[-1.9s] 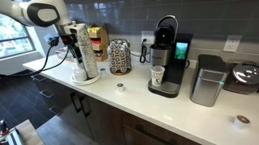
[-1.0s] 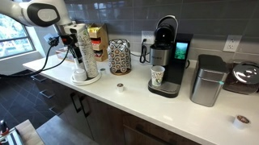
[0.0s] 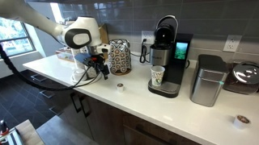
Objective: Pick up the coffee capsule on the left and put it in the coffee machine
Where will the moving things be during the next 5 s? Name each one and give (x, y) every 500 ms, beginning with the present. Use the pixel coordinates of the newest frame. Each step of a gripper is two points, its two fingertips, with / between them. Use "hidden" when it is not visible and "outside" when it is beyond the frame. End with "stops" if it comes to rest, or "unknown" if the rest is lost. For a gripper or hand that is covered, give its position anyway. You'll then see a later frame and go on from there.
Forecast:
white coffee capsule: (120, 87) (120, 87) (120, 87) (120, 87) (120, 87) (120, 87) (121, 85) (123, 79) (123, 72) (125, 67) (133, 51)
gripper: (107, 79)/(99, 75) (113, 81)/(105, 76) (116, 81)/(107, 77) (121, 83)/(111, 79) (123, 86)/(112, 82) (124, 88)/(114, 84) (123, 88)/(117, 86) (125, 84)/(119, 82) (127, 70)/(119, 69) (128, 67)/(120, 67) (137, 47)/(129, 48)

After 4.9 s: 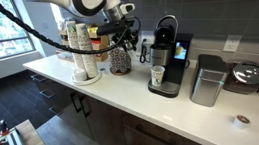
white coffee capsule: (132, 53) (140, 39) (144, 35) (148, 33) (153, 36) (157, 40) (158, 42) stops
gripper: (136, 50)/(127, 51) (142, 36)/(134, 39) (144, 34)/(135, 37) (152, 28)/(143, 31) (158, 34)/(149, 36) (162, 37)/(153, 38) (163, 40)/(154, 41) (163, 41)/(154, 42) stops

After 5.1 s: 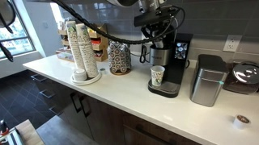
gripper: (164, 42)/(155, 43) (167, 39)/(152, 43) (169, 37)/(153, 41) (166, 38)/(151, 41) (156, 46)/(151, 47) (152, 47)/(151, 47) (154, 45)/(154, 46) (156, 43)/(155, 43) (157, 43)/(156, 43) (157, 44)/(156, 44) (161, 45)/(159, 45)

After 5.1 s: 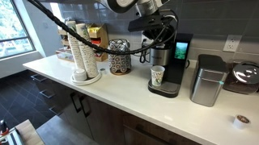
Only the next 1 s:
gripper: (161, 45)/(160, 45) (164, 39)/(158, 40) (164, 23)/(147, 26)

